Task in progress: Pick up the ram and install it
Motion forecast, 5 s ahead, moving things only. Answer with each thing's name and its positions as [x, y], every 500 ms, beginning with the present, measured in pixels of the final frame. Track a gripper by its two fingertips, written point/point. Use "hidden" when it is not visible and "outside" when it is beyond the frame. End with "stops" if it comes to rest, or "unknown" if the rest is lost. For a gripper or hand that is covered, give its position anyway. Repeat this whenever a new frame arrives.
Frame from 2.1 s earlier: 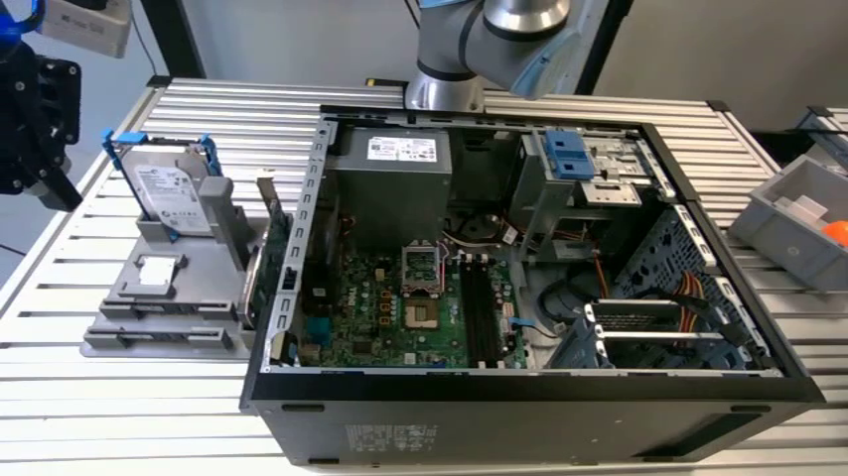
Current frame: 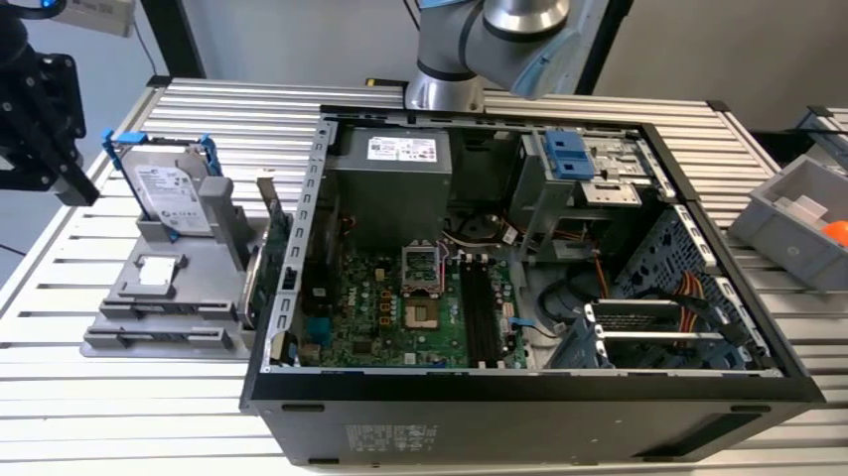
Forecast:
gripper: [85, 197]/[85, 197] [79, 199]/[79, 199] [79, 199]/[79, 199] [79, 200]/[79, 200] [79, 200]/[79, 200] [91, 151]/[45, 233] [91, 151]/[45, 233] [92, 151]/[45, 233] [96, 154]/[51, 236] [102, 159]/[58, 241] [104, 161]/[61, 243]

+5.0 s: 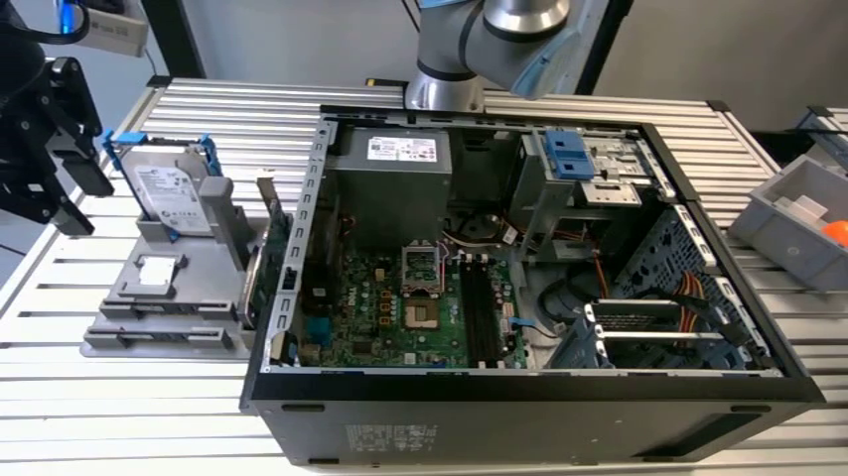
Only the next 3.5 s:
gripper: [104, 161]/[61, 243] [105, 163]/[62, 244] [106, 166]/[64, 247] [108, 169]/[66, 250] [109, 171]/[67, 252] stops

